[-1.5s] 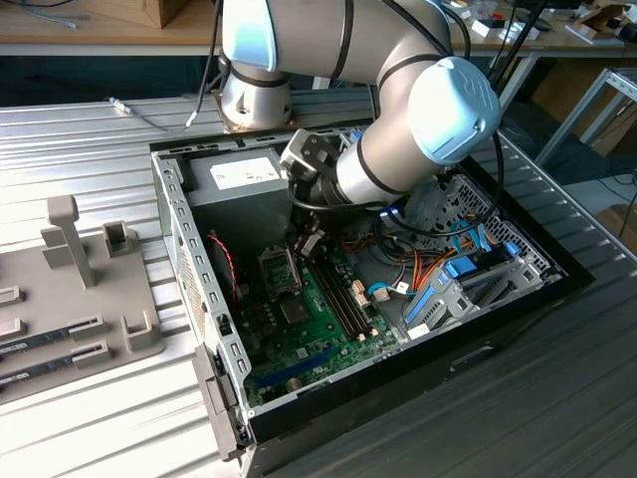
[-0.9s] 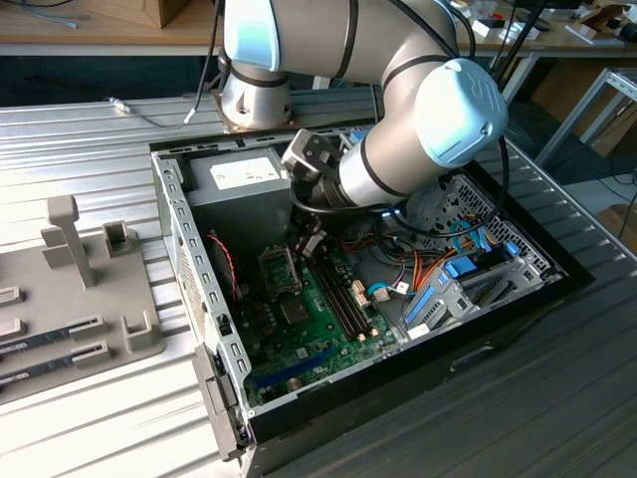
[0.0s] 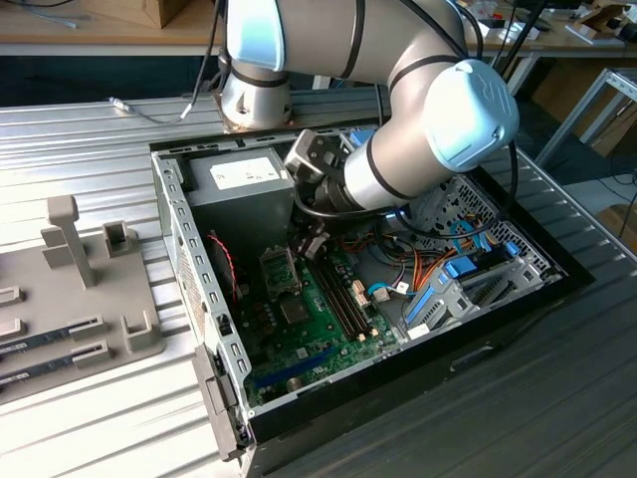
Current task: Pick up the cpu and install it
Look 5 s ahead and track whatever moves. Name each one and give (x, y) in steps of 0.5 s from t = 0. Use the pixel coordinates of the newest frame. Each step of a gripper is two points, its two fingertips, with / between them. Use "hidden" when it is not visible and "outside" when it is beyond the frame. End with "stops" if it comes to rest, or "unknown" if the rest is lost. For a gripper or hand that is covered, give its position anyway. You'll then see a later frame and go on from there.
metal CPU socket load plate: (280, 272) (280, 272) (281, 272) (282, 272) (282, 274) (283, 276) (284, 279) (286, 283) (290, 300) (293, 310) (293, 310)
thin metal socket lever: (295, 267) (295, 267) (296, 267) (296, 268) (298, 269) (298, 270) (299, 272) (301, 275) (303, 280) stops
gripper: (292, 240)/(291, 241) (293, 241)/(292, 241) (294, 244)/(294, 244) (297, 247)/(296, 248) (299, 251)/(299, 251) (300, 251)/(300, 251) (302, 252)/(302, 253) (306, 259)/(306, 260) (309, 266)/(309, 266) (312, 270)/(312, 270) (316, 277)/(316, 277)

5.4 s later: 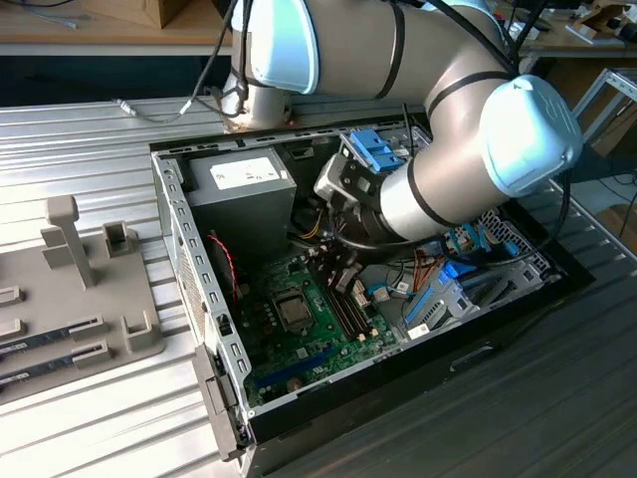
gripper: (314, 268)/(314, 268) (308, 251)/(308, 252) (317, 249)/(317, 249) (314, 242)/(314, 242) (304, 241)/(304, 241) (298, 243)/(298, 243) (299, 247)/(299, 247) (304, 255)/(304, 255) (309, 265)/(309, 265) (310, 268)/(310, 269) (311, 272)/(311, 272)

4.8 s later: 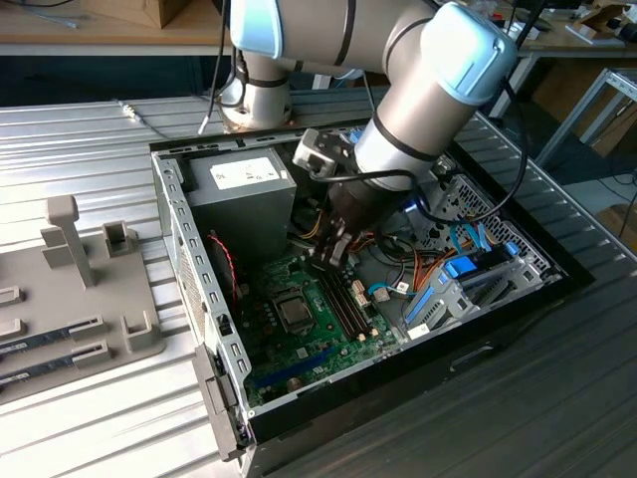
thin metal socket lever: (305, 283) (305, 283) (305, 283) (305, 283) (305, 285) (307, 290) (308, 296) (309, 300) (310, 303) stops
gripper: (311, 271)/(311, 271) (312, 275)/(312, 275) (312, 276)/(312, 277) (313, 281)/(312, 281) (313, 290)/(312, 290) (312, 295)/(311, 295) (311, 299)/(311, 300) (312, 305)/(312, 305) (315, 313)/(315, 313) (317, 316)/(317, 317) (320, 316)/(320, 316)

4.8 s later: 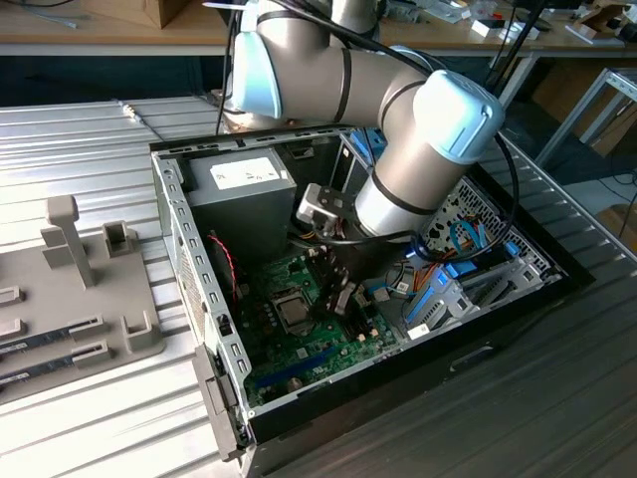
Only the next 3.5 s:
gripper: (318, 316)/(318, 317) (323, 317)/(323, 317) (323, 315)/(323, 316) (324, 307)/(324, 307) (325, 296)/(325, 296) (328, 287)/(327, 287) (329, 280)/(329, 280) (329, 280)/(329, 280)

